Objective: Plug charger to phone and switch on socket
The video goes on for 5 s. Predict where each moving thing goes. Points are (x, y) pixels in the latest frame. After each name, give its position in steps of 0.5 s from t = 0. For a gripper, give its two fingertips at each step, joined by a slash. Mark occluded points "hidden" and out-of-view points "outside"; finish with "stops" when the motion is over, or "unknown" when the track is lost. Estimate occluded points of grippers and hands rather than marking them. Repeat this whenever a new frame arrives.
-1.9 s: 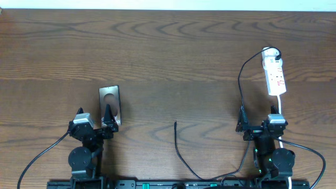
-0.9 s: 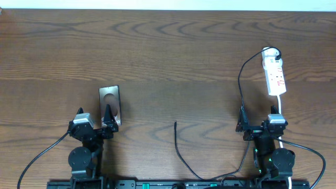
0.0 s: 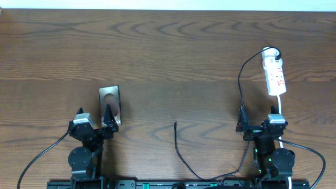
robot's left gripper: (84, 109)/(108, 106) (84, 109)/(108, 106) (84, 109)/(109, 106) (84, 109)/(108, 106) (83, 109)/(108, 106) (65, 90)/(96, 87) (65, 64)/(96, 62) (80, 69)/(106, 67) (84, 73)/(110, 70) (86, 80)/(112, 77) (93, 94)/(118, 90)

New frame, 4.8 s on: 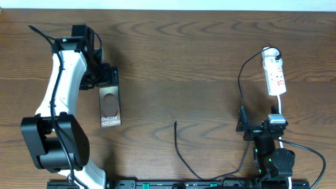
robot's left gripper: (91, 88)/(116, 84) (95, 102)/(119, 99) (97, 106)/(121, 103) (98, 103)/(121, 100) (98, 103)/(122, 100) (99, 107)/(122, 104) stops

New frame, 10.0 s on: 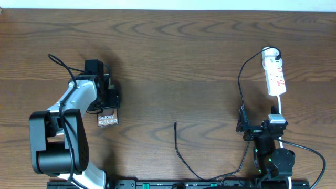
Galaxy smartphone: (107, 106) (104, 94) (112, 82) (131, 69) (141, 62) (142, 62) (142, 62) (142, 62) (140, 63) (135, 73) (129, 89)
robot's left gripper: (100, 106)/(117, 105) (98, 97)/(116, 95) (104, 85)/(121, 78) (132, 73)/(133, 56) (144, 71)/(138, 49) (145, 72)/(139, 50) (145, 72)/(139, 50) (145, 72)/(139, 50) (145, 71)/(138, 49) (134, 91)/(130, 71) (123, 107)/(122, 88)

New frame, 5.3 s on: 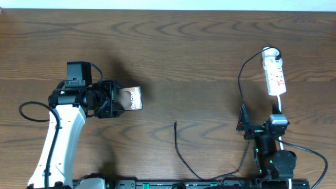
Galaxy smartphone: (125, 99) (125, 99) (125, 100) (125, 100) (126, 100) (127, 100) (131, 100) (136, 100) (142, 100) (145, 99) (145, 98)
robot's left gripper: (122, 108)/(121, 89) (122, 108)/(121, 89) (122, 109)/(121, 89) (122, 109)/(121, 89) (126, 109)/(126, 89) (126, 109)/(126, 89) (126, 108)/(126, 89) (134, 109)/(135, 89) (140, 109)/(141, 90) (143, 107)/(144, 87) (143, 107)/(144, 87)
robot's right gripper: (243, 106)/(272, 105) (236, 103)/(263, 97) (209, 71)/(223, 60) (172, 81)/(173, 74) (146, 92)/(150, 85) (147, 88)/(156, 89) (143, 91)/(153, 91) (135, 102)/(146, 99) (138, 100)/(146, 98) (139, 100)/(146, 99) (142, 99)/(145, 99)

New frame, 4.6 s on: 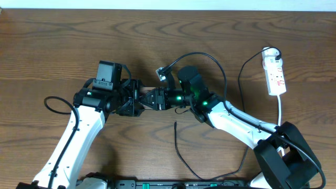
Galaxy smartphone: (145, 98) (145, 98) (145, 98) (147, 97) (152, 89) (161, 77) (155, 72) (144, 68) (140, 71) stops
robot's left gripper: (143, 107)/(144, 87) (143, 107)/(144, 87) (143, 106)/(144, 87) (146, 109)/(147, 85) (128, 97)/(130, 73) (124, 82)/(129, 63) (129, 76)/(130, 57) (135, 76)/(133, 55) (132, 75)/(130, 53) (134, 72)/(133, 52) (135, 67)/(134, 57)
robot's right gripper: (139, 100)/(146, 99) (143, 99)/(145, 99) (144, 98)/(144, 98) (144, 98)/(144, 98) (153, 89)/(153, 89) (166, 76)/(166, 76) (163, 66)/(163, 66) (149, 69)/(149, 69) (146, 69)/(146, 69) (142, 72)/(142, 72) (142, 72)/(142, 72)

